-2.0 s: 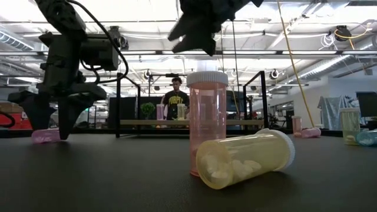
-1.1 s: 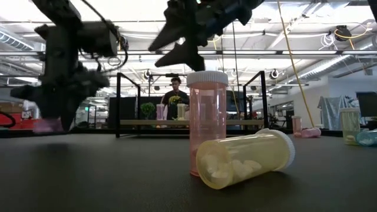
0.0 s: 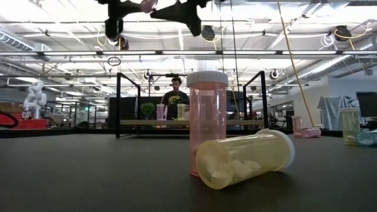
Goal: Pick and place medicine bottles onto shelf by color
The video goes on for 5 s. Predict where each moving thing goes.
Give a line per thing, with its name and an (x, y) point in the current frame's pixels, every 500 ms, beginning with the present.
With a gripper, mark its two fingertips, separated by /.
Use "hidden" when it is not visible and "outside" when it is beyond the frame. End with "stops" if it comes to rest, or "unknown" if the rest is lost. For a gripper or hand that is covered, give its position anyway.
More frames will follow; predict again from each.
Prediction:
purple pill bottle: (149, 5) (152, 2) (155, 1) hidden (168, 5) (168, 12) (168, 17) (168, 18) (168, 18) (164, 36) (159, 59)
robot's left gripper: (156, 9)/outside outside outside outside outside (159, 5)/outside (171, 13)/outside (167, 16)/(165, 3) (167, 14)/(166, 6) (165, 22)/(164, 16) (158, 53)/(159, 50)
robot's right gripper: outside/(152, 17) outside/(155, 12) outside/(160, 8) outside/(161, 3) outside/(161, 7) (163, 18)/(164, 25) (166, 25)/(166, 31) (166, 26)/(167, 32) (166, 27)/(167, 33) (175, 49)/(180, 59) (180, 39)/(186, 53)

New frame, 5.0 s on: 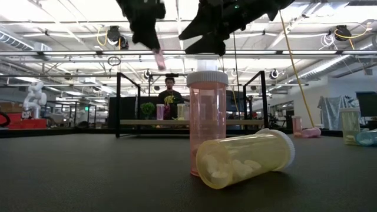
purple pill bottle: (159, 59) (154, 97) (155, 105) (156, 104) (156, 103) (158, 100) (165, 91) (165, 99) (160, 106) (157, 110) (157, 110)
robot's left gripper: (158, 53)/(159, 50) (154, 97)/(156, 95) (156, 101)/(158, 100) (157, 102)/(160, 100) (156, 101)/(160, 99) (157, 99)/(161, 96) (164, 81)/(166, 78) (164, 92)/(164, 90) (159, 102)/(158, 101) stops
robot's right gripper: (180, 39)/(186, 53) (187, 36)/(193, 49) (190, 41)/(195, 54) (190, 41)/(196, 54) (190, 39)/(195, 52) (193, 33)/(198, 47) (195, 31)/(199, 45) (195, 31)/(199, 46) (195, 34)/(200, 48) stops

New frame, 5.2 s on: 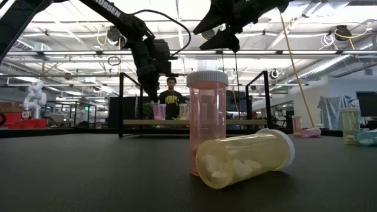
yellow pill bottle: (245, 158) (245, 158) (245, 158) (245, 158) (245, 158) (245, 158) (245, 158) (245, 158) (245, 158) (246, 158) (251, 128)
robot's left gripper: (158, 104)/(157, 102) (157, 104)/(157, 102) (155, 99)/(156, 97) (147, 55)/(149, 53) (129, 14)/outside (112, 23)/outside (131, 2)/outside outside (83, 7)/outside (88, 19)/outside (95, 28)/outside
robot's right gripper: (195, 34)/(201, 49) (195, 34)/(201, 49) (194, 34)/(201, 49) (201, 44)/(205, 55) (192, 23)/(195, 42) (248, 64)/(254, 77) (324, 54)/(325, 61) outside/(258, 34) (293, 123)/(235, 126) (312, 138)/(243, 139) (289, 157)/(250, 158)

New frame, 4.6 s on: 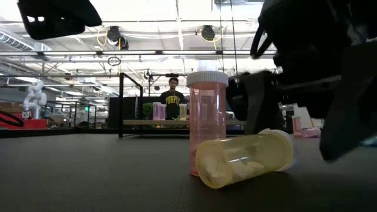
yellow pill bottle: (246, 158) (253, 121) (259, 84) (247, 61) (223, 46) (212, 39) (212, 38) (212, 36) (216, 28) (224, 15) (232, 2)
robot's left gripper: (94, 23)/outside (95, 28)/outside outside (207, 14)/outside (205, 47)/(204, 48) (208, 46)/(205, 47) (207, 47)/(207, 46) (211, 44)/(213, 43) (211, 11)/(212, 7) outside outside
robot's right gripper: (312, 150)/(248, 148) (282, 150)/(251, 153) (290, 83)/(266, 98) (244, 43)/(241, 56) (217, 36)/(222, 48) (214, 30)/(217, 42) (211, 27)/(214, 39) outside/(225, 5) (230, 10)/(232, 26) outside/(226, 12) outside/(226, 12)

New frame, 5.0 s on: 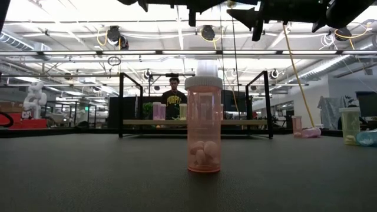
yellow pill bottle: (232, 2) (232, 47) (233, 91) (234, 135) (231, 134) (228, 108) (225, 72) (222, 43) (219, 25) (215, 24) (213, 20)
robot's left gripper: outside (226, 4)/outside (196, 69)/(195, 67) (173, 58)/(175, 58) (166, 49)/(167, 48) (166, 49)/(167, 49) (182, 13)/(187, 7) (195, 8)/outside outside (207, 17)/(214, 2) (209, 15)/(214, 3)
robot's right gripper: outside/(226, 12) (226, 15)/(226, 16) (248, 61)/(242, 68) (246, 126)/(228, 120) (241, 143)/(229, 139) (231, 122)/(225, 120) (212, 46)/(212, 49) (220, 32)/(222, 36) (217, 26)/(218, 30) (212, 25)/(213, 29) (211, 21)/(211, 25)

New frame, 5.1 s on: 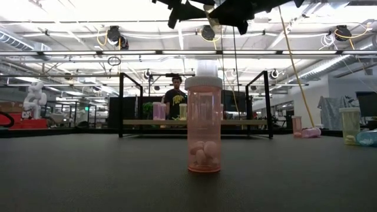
yellow pill bottle: (213, 19) (210, 13) (210, 16) (197, 58) (184, 101) (184, 104) (183, 106) (186, 101) (191, 95) (188, 101) (186, 108)
robot's left gripper: (209, 15)/(214, 3) (210, 11)/(214, 3) (210, 12)/(213, 5) (196, 43)/(199, 40) (187, 92)/(191, 91) (184, 98)/(188, 97) (185, 103)/(189, 103) (188, 92)/(192, 91) (195, 81)/(197, 80) (193, 103)/(194, 103) (189, 106)/(190, 106)
robot's right gripper: (210, 17)/(210, 22) (208, 15)/(209, 19) (209, 16)/(210, 23) (213, 28)/(216, 39) (216, 32)/(221, 43) stops

